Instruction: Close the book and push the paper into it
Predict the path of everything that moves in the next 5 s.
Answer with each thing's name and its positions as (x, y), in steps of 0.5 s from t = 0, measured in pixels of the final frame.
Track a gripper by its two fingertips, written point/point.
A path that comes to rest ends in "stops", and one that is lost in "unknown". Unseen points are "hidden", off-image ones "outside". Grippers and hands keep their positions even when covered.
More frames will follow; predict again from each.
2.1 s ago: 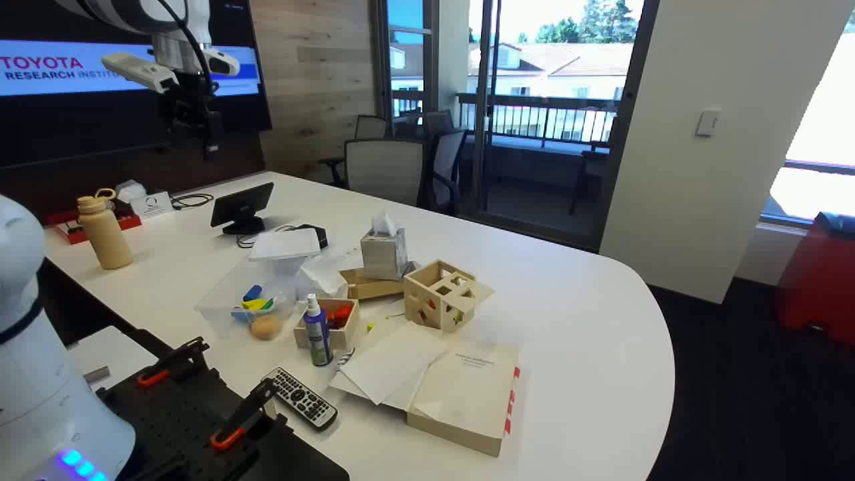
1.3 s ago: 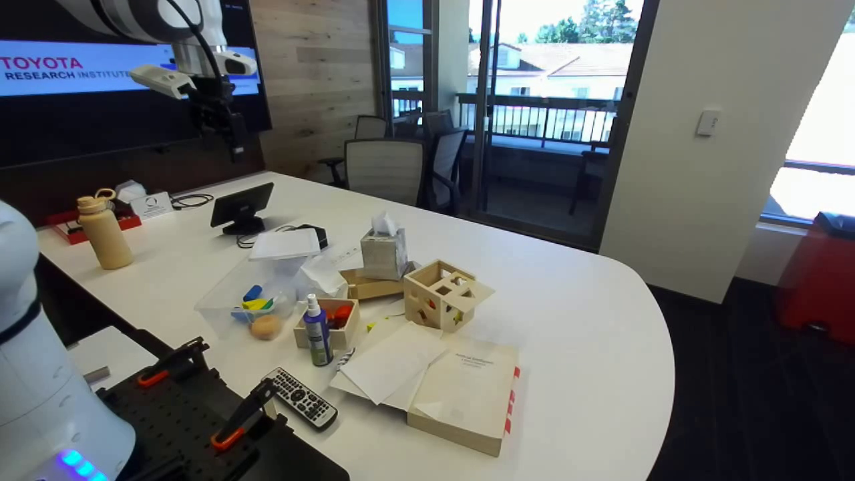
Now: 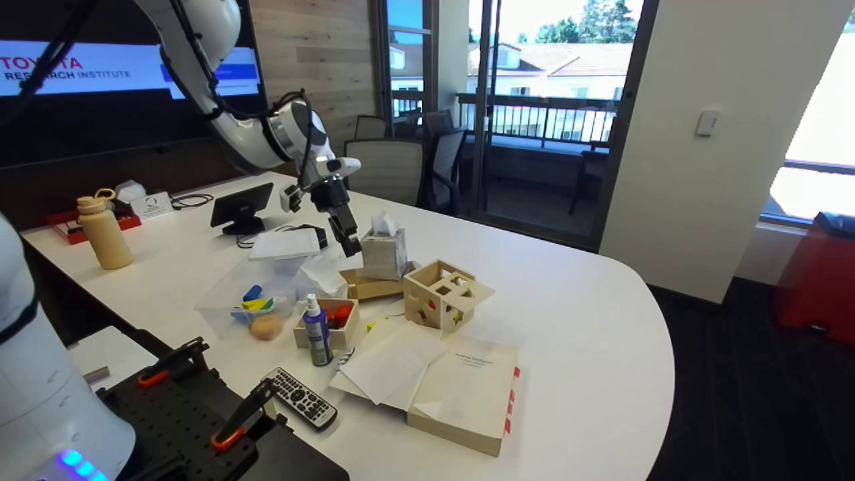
gripper: (358, 251)/(351, 255) (360, 293)/(353, 290) (366, 312)/(355, 307) (367, 314)/(357, 309) (365, 322)/(354, 318) (372, 330)/(361, 326) (379, 334)/(369, 331) (381, 336)/(374, 333) (380, 333)/(377, 330) (382, 328)/(381, 325) (383, 316)/(385, 313)

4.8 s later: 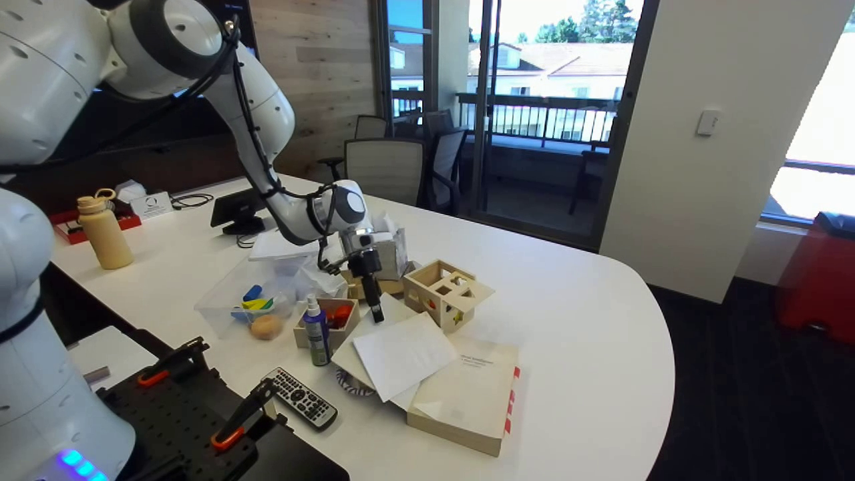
thick blue textbook: (432, 375) (432, 372) (434, 369) (439, 366) (449, 367) (461, 381) (461, 387) stops
white sheet of paper: (405, 355) (414, 364) (427, 369) (434, 368) (441, 364) (458, 372) (491, 395) (504, 397) stops
gripper: (381, 321)/(382, 317) (386, 315)/(390, 314) (397, 316)/(402, 315) (402, 304)/(410, 304) (417, 299)/(426, 300) (441, 325)/(452, 324) (458, 349)/(468, 347) (465, 377)/(473, 372) (464, 376)/(470, 370) (475, 364)/(480, 355) (501, 357)/(505, 343)

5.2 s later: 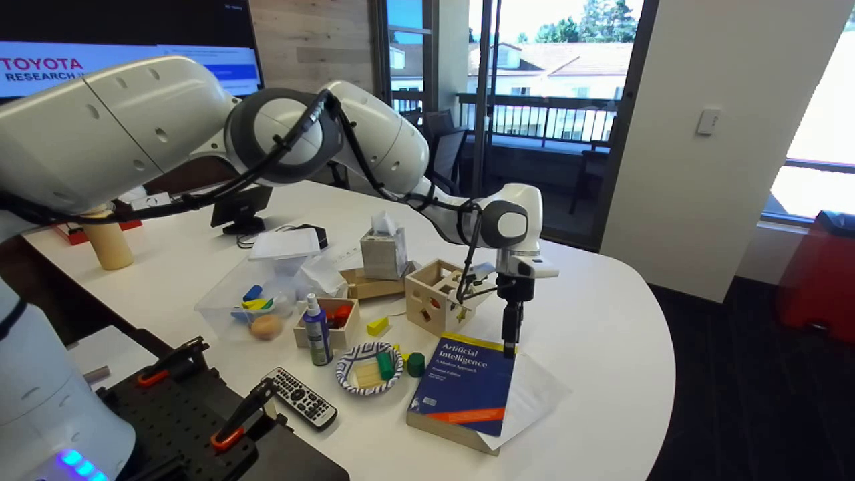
gripper: (511, 357)/(514, 342) (529, 370)/(532, 352) (539, 387)/(546, 367) (542, 395)/(552, 374) (526, 392)/(535, 373) (515, 382)/(520, 363) (513, 375)/(515, 354) (526, 355)/(529, 334) (541, 366)/(553, 347) (546, 390)/(566, 374) (535, 412)/(559, 400)

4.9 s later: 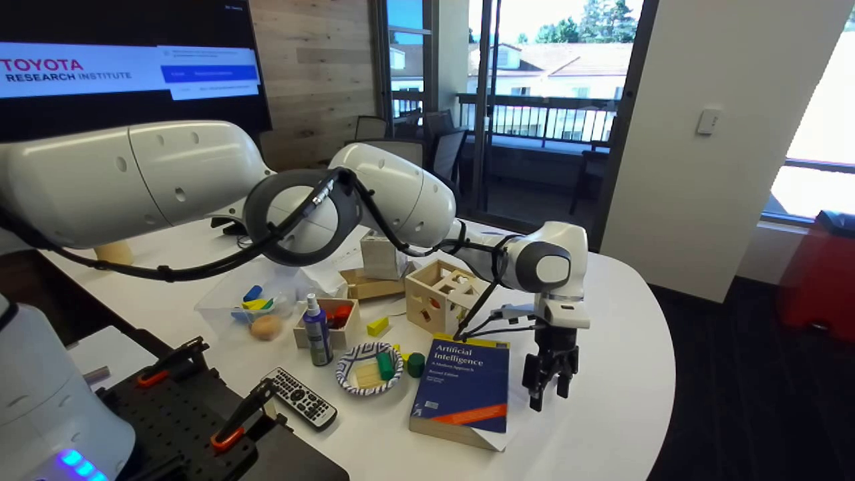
white sheet of paper: (494, 395) (490, 395) (484, 392) (478, 389) (475, 387) (473, 386) (470, 385) (468, 384) (460, 385) (451, 386) (450, 386)
gripper: (538, 408)/(562, 395) (526, 411)/(549, 400) (516, 404)/(538, 392) (508, 396)/(524, 382) (500, 387)/(512, 372) (497, 385)/(509, 371) (495, 386)/(509, 374) (492, 386)/(509, 375) (482, 377)/(504, 371) (468, 369)/(492, 365) (448, 334)/(475, 331)

